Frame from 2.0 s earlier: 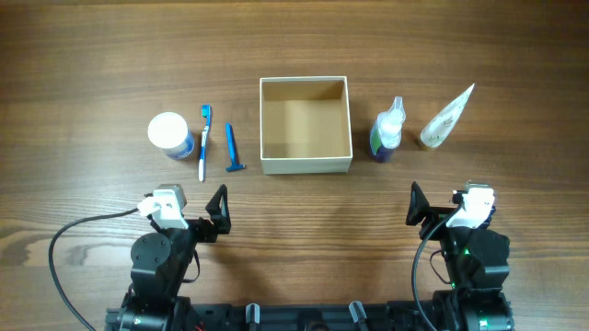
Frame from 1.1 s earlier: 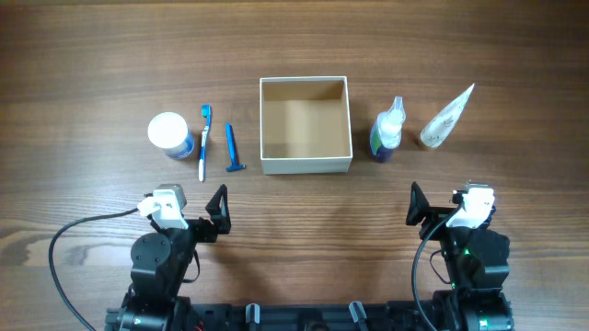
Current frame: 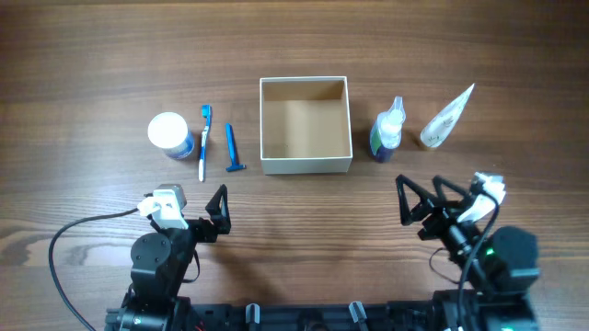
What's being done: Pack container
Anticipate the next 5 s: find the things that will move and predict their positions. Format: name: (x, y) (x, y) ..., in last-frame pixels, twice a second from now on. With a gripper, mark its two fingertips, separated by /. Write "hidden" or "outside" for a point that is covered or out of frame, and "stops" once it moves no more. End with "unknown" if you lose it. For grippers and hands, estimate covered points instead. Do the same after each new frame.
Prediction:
clear pump bottle with dark liquid: (387, 132) (387, 132) (387, 133) (387, 133) (354, 116) hidden hidden (329, 102) stops
white squeeze tube: (445, 120) hidden hidden (445, 120) (445, 120) (445, 120) (445, 120) (446, 120) (437, 118) (391, 106) (340, 124)
robot's right gripper: (401, 177)/(435, 177) (407, 117)/(454, 123) (377, 124)/(420, 126) (386, 127)/(400, 127) (374, 110)/(392, 108) (321, 102)/(337, 100) (319, 92)/(367, 82) (458, 92)/(507, 115) (460, 118)/(461, 119) (391, 109)/(393, 109) (344, 119)/(354, 118)

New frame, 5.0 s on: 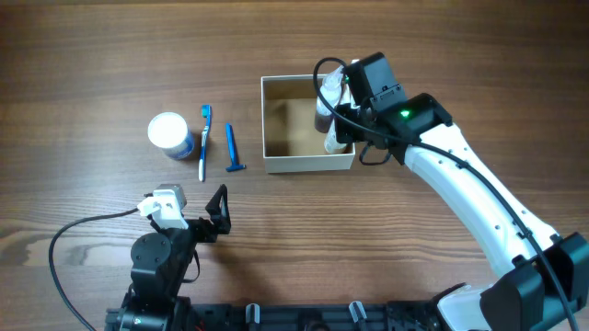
round blue jar with white top: (171, 135) (171, 135) (171, 135) (171, 135) (171, 136) (171, 136) (264, 94) hidden (297, 109) stops
blue and white toothbrush: (204, 143) (204, 143) (204, 143) (204, 143) (204, 143) (204, 143) hidden (204, 143) (204, 143) (205, 144) (217, 138)
robot's left gripper: (181, 188)/(223, 187) (181, 188)/(223, 187) (175, 187)/(219, 185) (120, 123)/(168, 103) (150, 136)/(192, 123) (155, 139)/(185, 129) (235, 89)/(273, 93) (275, 96)/(309, 100) (200, 103)/(247, 100) (192, 144)/(218, 140) (203, 151)/(204, 151)
robot's right gripper: (344, 119)/(354, 118) (427, 100)/(479, 119) (448, 109)/(495, 136) (440, 111)/(486, 136) stops

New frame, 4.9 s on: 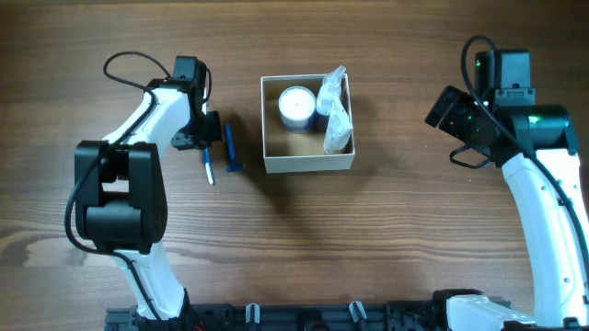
blue and white toothbrush: (205, 146) (264, 103) (273, 124) (269, 126) stops
blue disposable razor: (233, 148) (233, 148) (233, 148) (233, 148) (231, 149) (232, 132) (276, 122) (289, 143) stops
robot's left gripper: (205, 144)/(205, 144) (263, 94)/(263, 94) (268, 118)/(280, 119) (209, 113)/(231, 109) (222, 145)/(234, 142) (224, 148)/(225, 148) (275, 118)/(276, 118) (228, 117)/(278, 117) (149, 172)/(210, 173) (170, 196)/(213, 189) (164, 198)/(206, 190)

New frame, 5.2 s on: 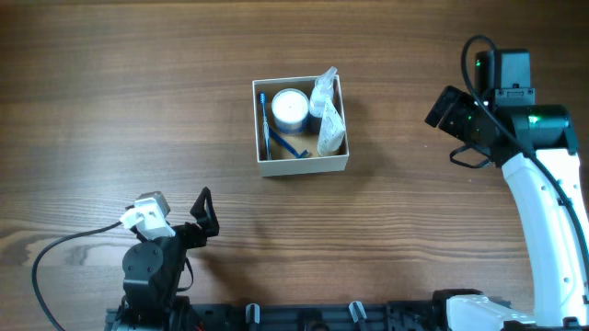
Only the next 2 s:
robot's right gripper: (440, 111)/(486, 136) (468, 130)/(523, 148) (413, 191)/(461, 190) stops

